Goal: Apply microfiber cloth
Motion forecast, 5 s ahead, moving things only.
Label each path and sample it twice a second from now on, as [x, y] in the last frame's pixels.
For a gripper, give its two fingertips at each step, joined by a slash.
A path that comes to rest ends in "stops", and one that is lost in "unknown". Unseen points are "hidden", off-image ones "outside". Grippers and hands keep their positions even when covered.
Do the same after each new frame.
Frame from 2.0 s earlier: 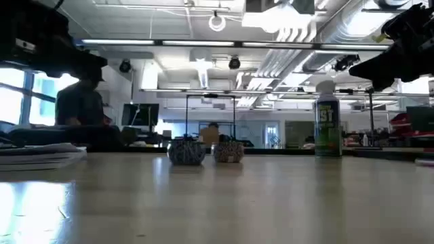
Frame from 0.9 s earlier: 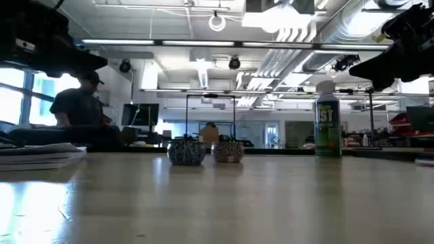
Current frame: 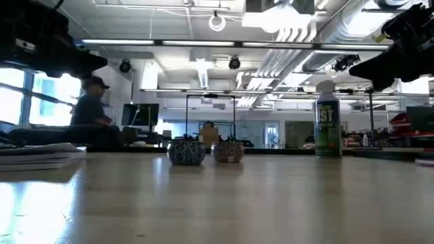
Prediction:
orange microfiber cloth: hidden hidden hidden hidden hidden hidden hidden hidden hidden [387, 133] [311, 126]
right gripper: [349, 73]/[350, 70] [349, 73]/[350, 70] [351, 9]/[352, 5] outside outside outside [408, 75]/[378, 45] outside outside [349, 70]/[344, 67] [317, 67]/[314, 64]

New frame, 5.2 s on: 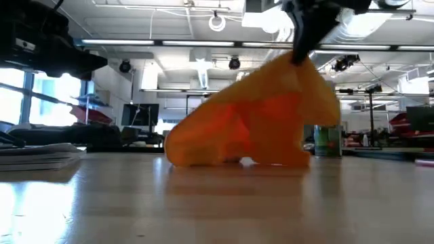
orange microfiber cloth: [260, 121] [282, 144] [272, 145] [262, 143] [259, 145] [263, 148] [292, 150] [349, 157] stops
left gripper: [106, 62]/[106, 60] [106, 62]/[106, 60] [106, 62]/[106, 60] [105, 30]/[104, 28] [116, 15]/[115, 12] [156, 33]/[155, 30] [195, 35]/[195, 32] [214, 23]/[213, 20] [219, 34]/[218, 31] [224, 45]/[223, 42] [226, 52]/[225, 49]
right gripper: [296, 65]/[293, 62] [303, 113]/[300, 108] [278, 114]/[277, 108] [259, 112]/[257, 107] [252, 120]/[250, 115] [264, 122]/[258, 118] [312, 102]/[307, 99] [395, 71]/[401, 73] outside outside outside

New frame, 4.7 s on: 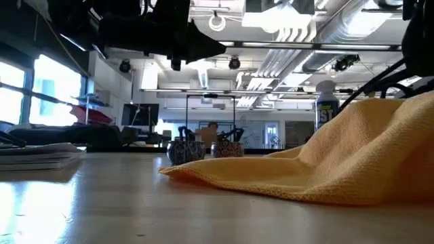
orange microfiber cloth: [351, 157] [350, 157] [349, 157] [341, 159] [320, 163] [315, 164] stops
blue patterned pot: [186, 152] [186, 152] [186, 152] [186, 152] [186, 152] [186, 152] [183, 152] [175, 153] [170, 153] stops
red patterned pot: [228, 152] [228, 152] [228, 152] [228, 152] [228, 152] [226, 151] [222, 147] [226, 152] [216, 152] [210, 152] [210, 152]
left gripper: [226, 49]/[225, 47] [226, 53]/[225, 50] [225, 56]/[225, 54] [221, 85]/[222, 82] [232, 118]/[234, 116] [238, 138]/[240, 136] [219, 139]/[221, 137] [236, 130]/[238, 128] [241, 115]/[243, 112] [246, 119]/[248, 116] [242, 142]/[244, 140]
right gripper: outside outside [415, 146]/[408, 144] [412, 152]/[406, 150] [362, 155]/[357, 153] [294, 154]/[290, 152] [275, 152]/[272, 149] [267, 148]/[264, 145] [256, 137]/[253, 134] [282, 134]/[276, 129] [310, 153]/[298, 140]

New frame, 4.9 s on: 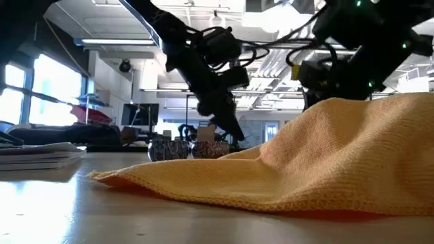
orange microfiber cloth: [315, 164] [309, 167] [304, 169] stops
pink smartphone: hidden hidden [274, 149] [270, 146] [267, 120] [293, 72] [282, 51] [259, 38] [248, 22] [241, 7] [241, 2]
left gripper: [241, 140]/[244, 138] [242, 149]/[245, 147] [241, 157]/[244, 155] [233, 157]/[236, 155] [233, 104]/[235, 102] [216, 21]/[215, 18] [214, 8]/[213, 11] [218, 13]/[216, 26] [218, 7]/[218, 14] [218, 0]/[218, 0] [217, 0]/[218, 0]
right gripper: [313, 153]/[302, 141] [294, 154]/[282, 136] [279, 154]/[266, 132] [275, 147]/[265, 136] [273, 122]/[274, 118] [292, 73]/[296, 68] [278, 49]/[282, 47] [254, 33]/[258, 34] [243, 15]/[247, 17] [237, 1]/[241, 2] [239, 0]/[244, 0]

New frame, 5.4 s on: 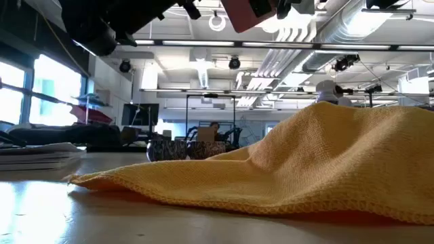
pink smartphone: [241, 1] [235, 6] [228, 11] [222, 24] [216, 43] [217, 44] [215, 46] [207, 55] [199, 64] [205, 55] [207, 50]
air duster spray can: [328, 120] [328, 120] [328, 120] [328, 120] [328, 120] [328, 120] [325, 117] [309, 102] [294, 87] [292, 67] [306, 79]
left gripper: [217, 0]/[218, 0] [214, 0]/[215, 0] [212, 0]/[213, 0] [210, 2]/[210, 3] [209, 7]/[209, 10] [209, 8]/[209, 10] [208, 11]/[208, 13] [205, 22]/[204, 24] [201, 33]/[201, 35] [210, 28]/[209, 30] [212, 23]/[211, 25]
right gripper: [240, 0]/[247, 0] [255, 0]/[258, 5] [269, 0]/[269, 10] [292, 19]/[288, 28] [322, 61]/[314, 62] [330, 77]/[318, 79] [329, 83]/[315, 86] [313, 67]/[305, 66] [296, 51]/[295, 46] [307, 18]/[292, 15] [320, 25]/[302, 21]

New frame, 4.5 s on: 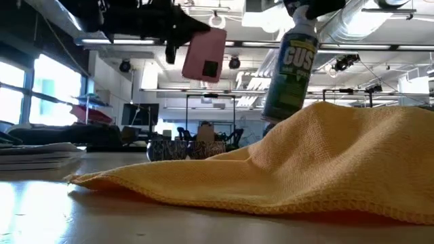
pink smartphone: [205, 55] [207, 50] [208, 45] [210, 42] [210, 43] [210, 43] [215, 45] [219, 49] [220, 52] [223, 56] [233, 62]
air duster spray can: [292, 67] [306, 79] [321, 90] [325, 97] [311, 98] [303, 99] [300, 100] [297, 101] [292, 101] [288, 102] [288, 102]
left gripper: [210, 28]/[209, 30] [212, 23]/[211, 25] [214, 17]/[213, 19] [215, 14]/[214, 16] [215, 14]/[214, 16] [215, 14]/[214, 16] [219, 16]/[218, 18] [222, 20]/[221, 22] [222, 23]/[221, 25] [224, 27]/[223, 29] [234, 33]/[233, 35]
right gripper: [307, 18]/[292, 15] [320, 25]/[302, 21] [333, 32]/[312, 27] [336, 36]/[317, 29] [323, 33]/[311, 24] [313, 12]/[294, 10] [323, 29]/[305, 31] [320, 45]/[307, 47] [301, 41]/[290, 42] [285, 38]/[277, 38] [284, 39]/[276, 41]

